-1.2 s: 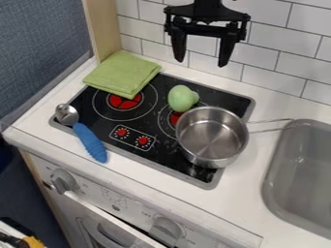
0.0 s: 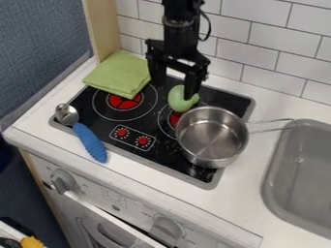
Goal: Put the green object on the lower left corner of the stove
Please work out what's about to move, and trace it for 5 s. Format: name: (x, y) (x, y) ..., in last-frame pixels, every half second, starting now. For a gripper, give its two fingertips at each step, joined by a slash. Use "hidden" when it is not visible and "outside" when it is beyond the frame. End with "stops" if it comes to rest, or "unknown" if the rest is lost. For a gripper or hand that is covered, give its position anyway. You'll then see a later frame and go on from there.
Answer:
green toy pear: (183, 98) (182, 98) (182, 98) (179, 98) (159, 86) (129, 75) (83, 79) (42, 84) (35, 99) (27, 111) (27, 113)
black robot gripper: (158, 86)/(188, 99) (160, 94)/(189, 108) (163, 100)/(192, 113) (163, 102)/(190, 113) (141, 92)/(171, 102) (111, 84)/(145, 93) (65, 90)/(100, 94) (24, 96)/(61, 97) (17, 112)/(53, 110) (10, 126)/(46, 122) (5, 126)/(44, 121)

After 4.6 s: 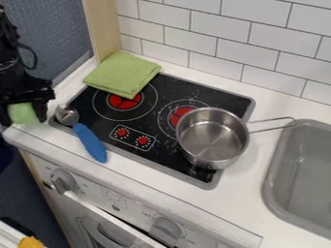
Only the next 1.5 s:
green toy pear: (23, 111) (28, 113) (28, 115) (29, 116)
black robot gripper: (7, 126)/(42, 122) (5, 126)/(44, 121) (1, 119)/(40, 114) (2, 104)/(43, 99)

